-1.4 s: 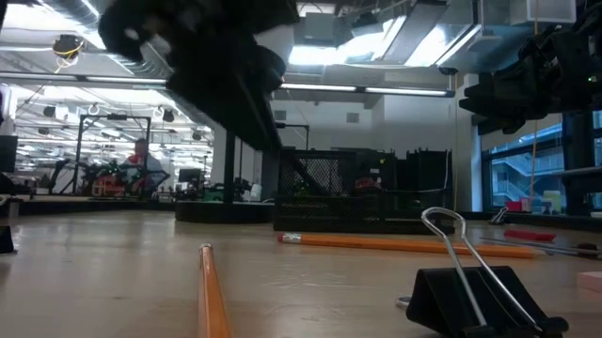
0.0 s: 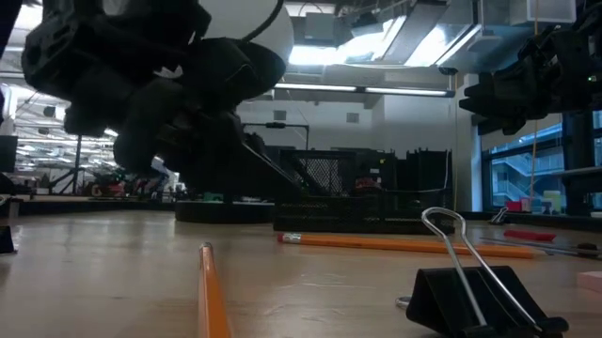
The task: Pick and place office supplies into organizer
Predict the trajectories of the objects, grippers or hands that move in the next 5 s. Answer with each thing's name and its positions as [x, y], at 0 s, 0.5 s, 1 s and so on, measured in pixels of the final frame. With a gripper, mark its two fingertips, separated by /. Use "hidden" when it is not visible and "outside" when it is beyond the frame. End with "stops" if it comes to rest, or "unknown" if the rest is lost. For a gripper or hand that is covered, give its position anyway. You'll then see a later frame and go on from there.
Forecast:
orange pencil: [411, 245] [411, 245] [411, 245] [411, 245] [411, 245] [405, 241] [402, 231] [389, 186] [363, 125] [335, 110] [307, 100]
robot's left gripper: [307, 200]/[303, 200] [305, 236]/[300, 237] [311, 253]/[308, 255] [300, 263]/[296, 267] [295, 266]/[292, 269] [293, 268]/[292, 268] [296, 248]/[295, 248] [302, 165]/[301, 165] [296, 111]/[295, 111] [283, 68]/[282, 69] [262, 60]/[261, 61]

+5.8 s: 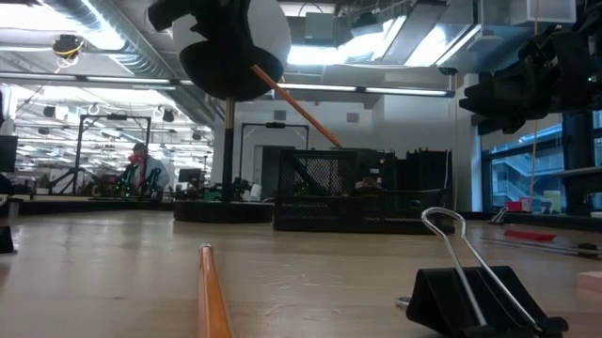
orange pencil: [293, 102] [293, 110] [294, 138] [305, 153] stops
orange pencil: [212, 297] [212, 297] [212, 297] [212, 297] [212, 297] [212, 297] [212, 297] [220, 297] [237, 297] [255, 297] [278, 298]
robot's left gripper: [252, 65]/[251, 66] [256, 71]/[255, 72] [263, 104]/[262, 105] [279, 99]/[274, 103] [280, 86]/[274, 93] [282, 76]/[273, 76] [277, 74]/[259, 67] [222, 154]/[200, 153] [225, 207]/[199, 211] [215, 246]/[195, 249] [234, 269]/[218, 273]

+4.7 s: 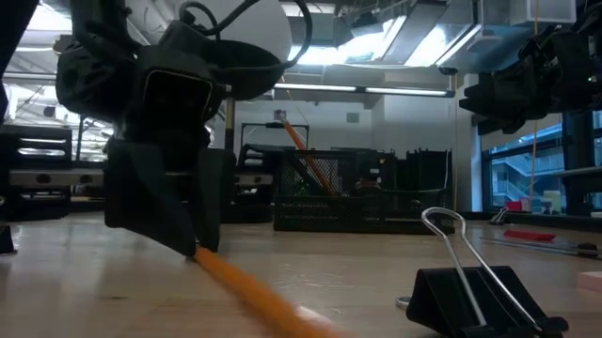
orange pencil: [261, 297] [287, 298] [314, 299] [340, 300] [385, 279] [388, 168] [356, 52] [321, 63] [300, 82] [288, 106] [291, 113]
black binder clip: [482, 289] [482, 289] [482, 289] [483, 289] [506, 284] [517, 276] stops
robot's left gripper: [214, 249]/[199, 251] [243, 275]/[219, 280] [242, 270]/[214, 275] [233, 292]/[214, 296] [237, 280]/[231, 281] [243, 181]/[239, 181] [256, 77]/[253, 75] [253, 65]/[252, 65] [245, 54]/[245, 54] [245, 81]/[245, 81] [247, 85]/[247, 85]

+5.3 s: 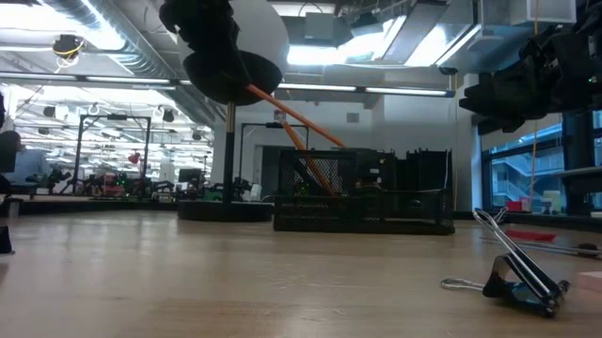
orange pencil: [292, 113] [293, 127] [302, 138] [309, 148] [308, 150] [315, 147] [312, 148] [312, 156] stops
robot's left gripper: [247, 85]/[247, 85] [249, 97]/[248, 97] [256, 110]/[255, 112] [264, 121]/[262, 122] [263, 120]/[261, 122] [276, 110]/[274, 112] [276, 107]/[273, 109] [285, 128]/[280, 132] [298, 113]/[288, 125] [283, 69]/[275, 76] [192, 86]/[171, 68]

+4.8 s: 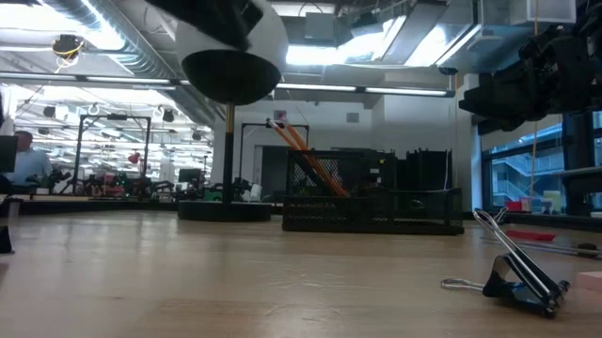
black binder clip: [4, 235] [4, 235] [4, 235] [4, 235] [4, 235] [8, 232] [84, 204] [217, 173] [278, 173] [289, 190] [300, 206]
robot's left gripper: [244, 52]/[225, 40] [127, 118]/[102, 91] [67, 162]/[42, 134] [1, 227]/outside outside outside [65, 190]/[65, 190] [250, 155]/[250, 155] [288, 161]/[288, 161] [296, 193]/[296, 194] [298, 192]/[298, 195]

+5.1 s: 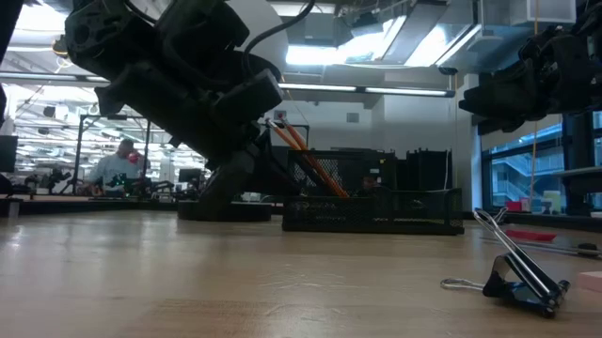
robot's left gripper: [298, 191]/[298, 196] [307, 141]/[308, 144] [299, 101]/[292, 94] [315, 32]/[297, 26] [356, 66]/[343, 55] [383, 52]/[387, 7] [446, 76]/[461, 11] [496, 168]/[530, 104] [473, 206]/[509, 155] [469, 220]/[506, 173] [483, 245]/[526, 201]

